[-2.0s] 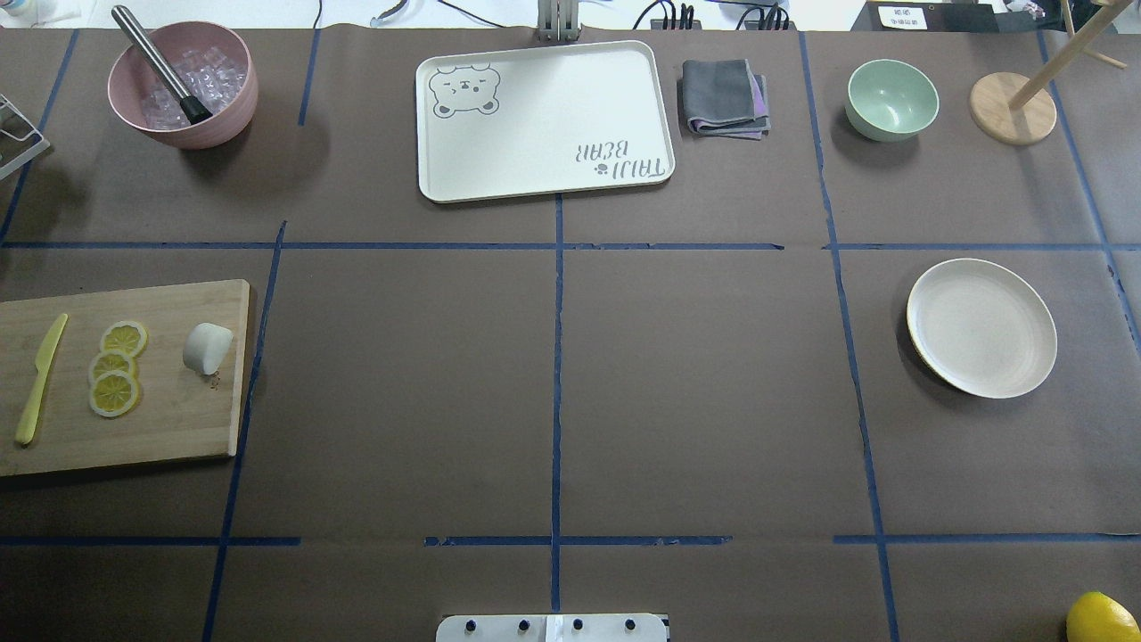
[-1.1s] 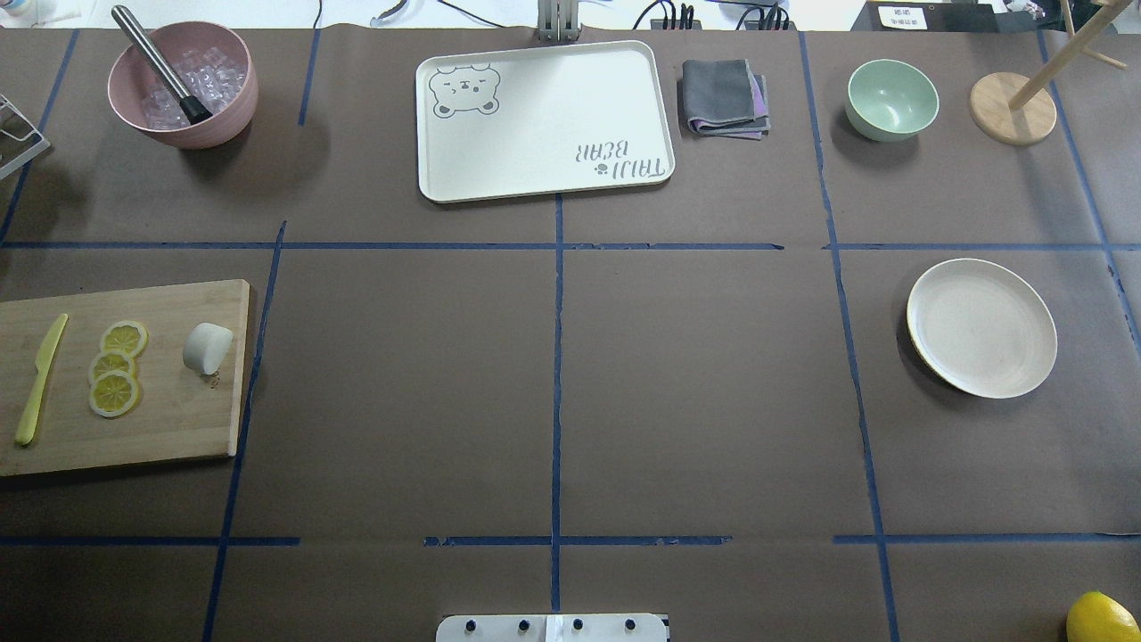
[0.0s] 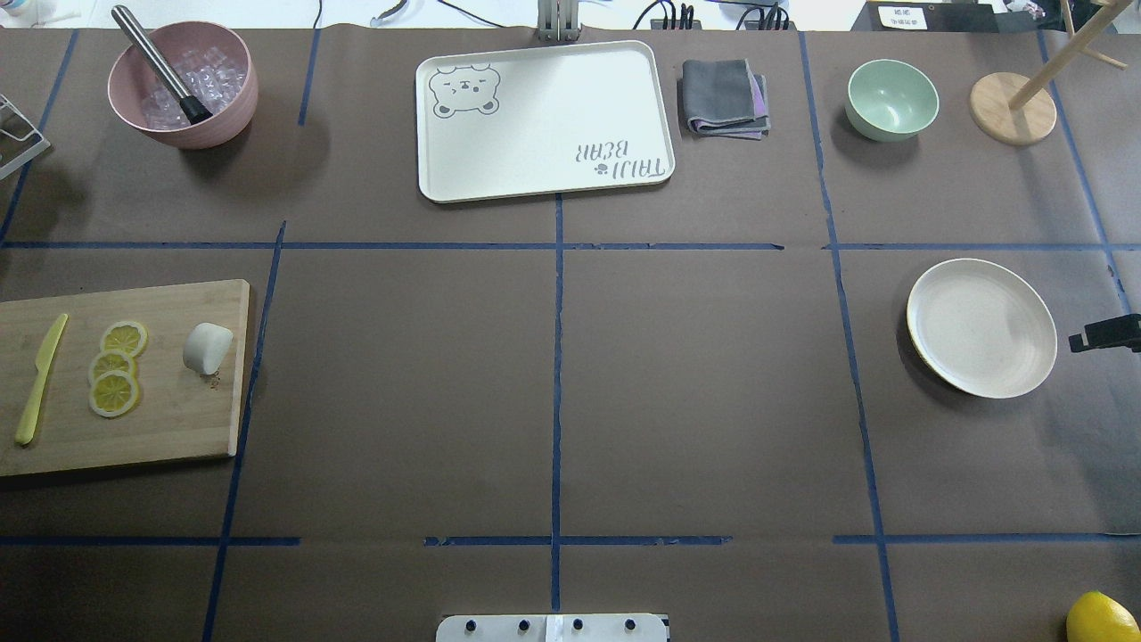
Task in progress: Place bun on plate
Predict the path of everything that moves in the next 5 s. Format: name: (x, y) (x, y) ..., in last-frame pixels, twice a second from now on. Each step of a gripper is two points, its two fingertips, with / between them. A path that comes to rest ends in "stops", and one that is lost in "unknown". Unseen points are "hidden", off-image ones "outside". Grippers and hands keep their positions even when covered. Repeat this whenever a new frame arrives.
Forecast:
round white plate: (981, 326) (981, 326) (975, 334) (949, 353) (881, 325) (714, 311) (586, 319) (545, 332) stops
robot's right gripper: (1071, 345)/(1127, 344) (1017, 350)/(1074, 348) (1011, 353)/(1045, 354) (1010, 355)/(1017, 355) (959, 322)/(961, 322) (775, 295)/(778, 295) (631, 316)/(634, 316) (609, 334)/(614, 335) (608, 327)/(661, 337) (743, 283)/(808, 278) (992, 278)/(1047, 252)

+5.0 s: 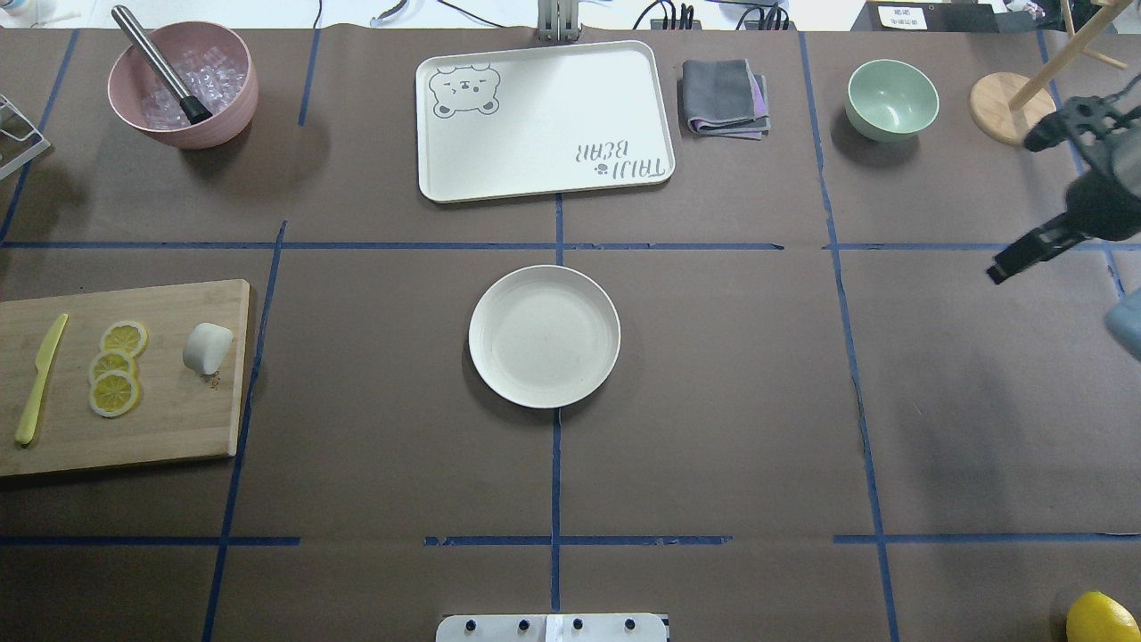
white bun: (207, 348) (207, 348) (207, 348) (207, 348) (207, 348) (207, 348) (212, 350) (239, 335) (366, 319) (502, 322) (569, 335)
robot's left gripper: outside outside outside (128, 296)/(189, 310) (182, 335)/(241, 353) (197, 346)/(238, 359) (207, 350)/(230, 358) (235, 339)/(243, 341) (354, 308)/(362, 308) (528, 324)/(537, 323) (559, 344)/(582, 341)
robot's right gripper: (992, 278)/(1047, 252) outside outside stops

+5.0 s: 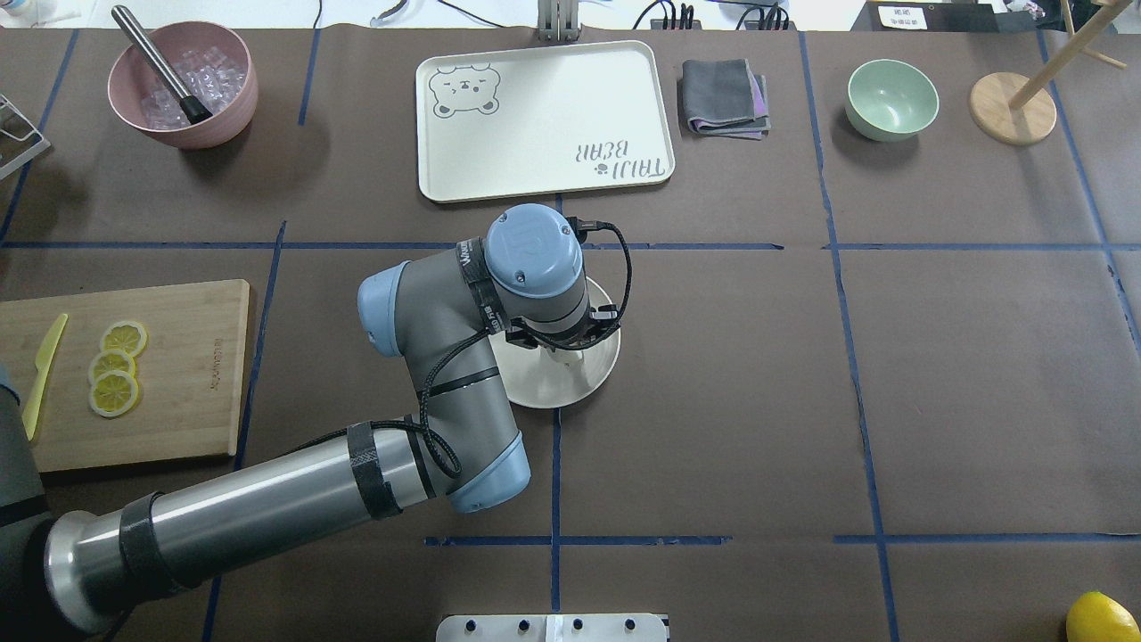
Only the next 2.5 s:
robot's left gripper: (559, 344)/(582, 341) (535, 326)/(588, 320) (404, 281)/(469, 284) (114, 210)/(171, 234) outside outside

